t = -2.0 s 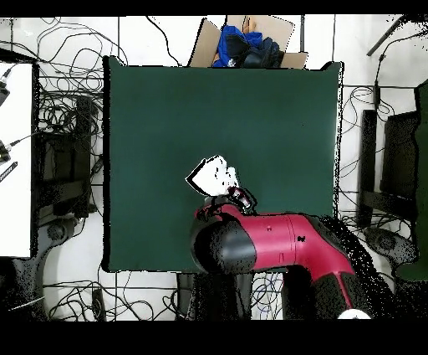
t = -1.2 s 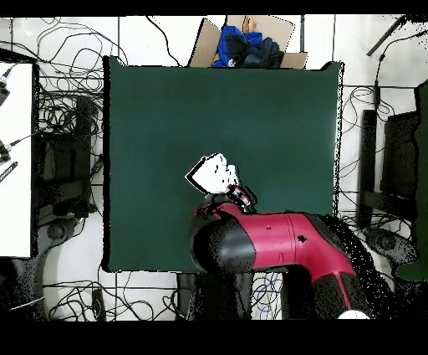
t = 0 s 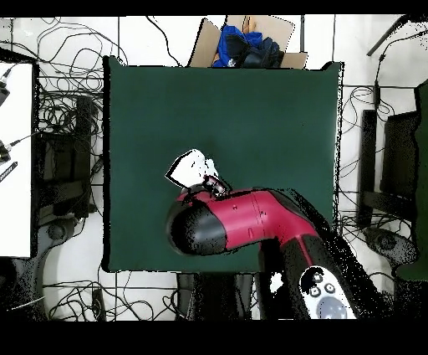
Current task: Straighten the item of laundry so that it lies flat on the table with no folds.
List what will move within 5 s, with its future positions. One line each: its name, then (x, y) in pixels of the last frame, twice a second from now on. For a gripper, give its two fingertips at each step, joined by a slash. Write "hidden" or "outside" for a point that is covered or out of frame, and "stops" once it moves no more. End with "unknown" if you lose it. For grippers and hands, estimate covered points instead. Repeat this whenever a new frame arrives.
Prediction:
white cloth: (199, 181) (191, 181) stops
gripper: (202, 186)/(202, 186) (193, 186)/(194, 186) (187, 187)/(187, 187) (183, 194)/(190, 182) (186, 194)/(193, 182) (192, 180)/(200, 168) (199, 169)/(208, 158) (185, 162)/(194, 151) (164, 160)/(172, 149) (162, 159)/(170, 148) (160, 161)/(167, 150)

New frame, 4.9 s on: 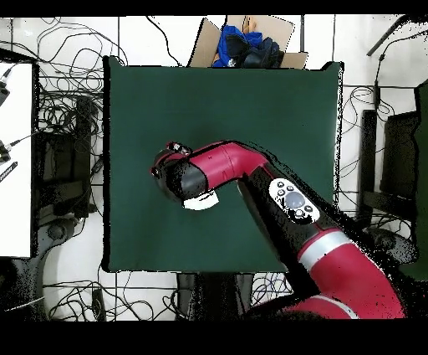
gripper: (161, 160)/(167, 149) (160, 165)/(166, 154) (163, 166)/(168, 155) (160, 158)/(164, 147) (159, 156)/(163, 145) (163, 155)/(167, 144) (165, 158)/(169, 147) (165, 165)/(170, 154) (167, 164)/(171, 154) (167, 162)/(172, 152) (169, 158)/(174, 148)

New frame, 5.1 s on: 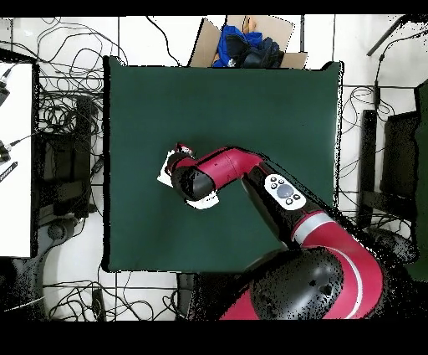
white cloth: (188, 180) (188, 180) (188, 180) (188, 180) (188, 180) (188, 180) (188, 180) (189, 180) (188, 180) (182, 177) (179, 177)
gripper: (169, 157)/(174, 147) (168, 161)/(173, 151) (165, 163)/(171, 153) (163, 163)/(169, 153) (159, 167)/(164, 157) (159, 166)/(164, 158) (161, 162)/(161, 162) (161, 162)/(161, 162) (149, 166)/(149, 166) (152, 169)/(152, 169) (153, 183)/(153, 183)

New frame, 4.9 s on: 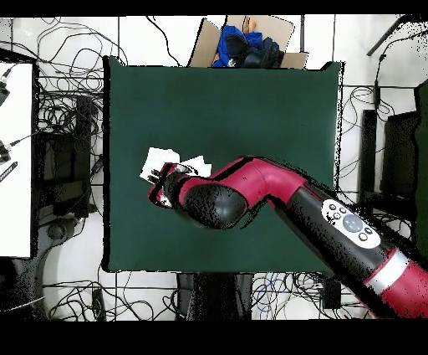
gripper: (152, 180)/(152, 180) (156, 194)/(156, 194) (153, 195)/(153, 195) (156, 193)/(156, 193) (164, 194)/(164, 194) (175, 199)/(175, 199) (182, 202)/(182, 202) (182, 209)/(185, 197) (180, 206)/(183, 194) (178, 197)/(181, 186) (177, 192)/(181, 181)

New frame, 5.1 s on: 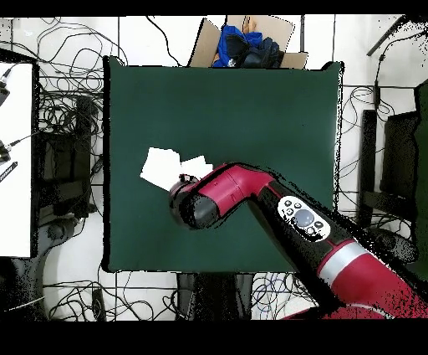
gripper: (177, 192)/(181, 180) (176, 190)/(180, 178) (172, 191)/(175, 179) (169, 193)/(172, 181) (172, 192)/(175, 180) (180, 191)/(183, 179) (182, 191)/(184, 179) (187, 190)/(189, 178) (188, 188)/(191, 177) (190, 193)/(193, 182) (190, 195)/(194, 184)

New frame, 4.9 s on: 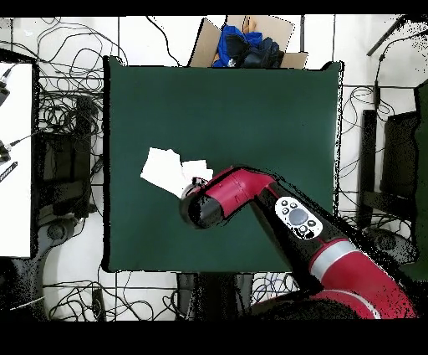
gripper: (191, 195)/(195, 184) (191, 191)/(191, 191) (191, 191)/(191, 191) (189, 178)/(189, 178) (197, 166)/(197, 166) (174, 172)/(174, 172) (166, 178)/(166, 178) (176, 181)/(176, 181) (179, 183)/(179, 183) (179, 182)/(179, 182) (184, 183)/(184, 183)

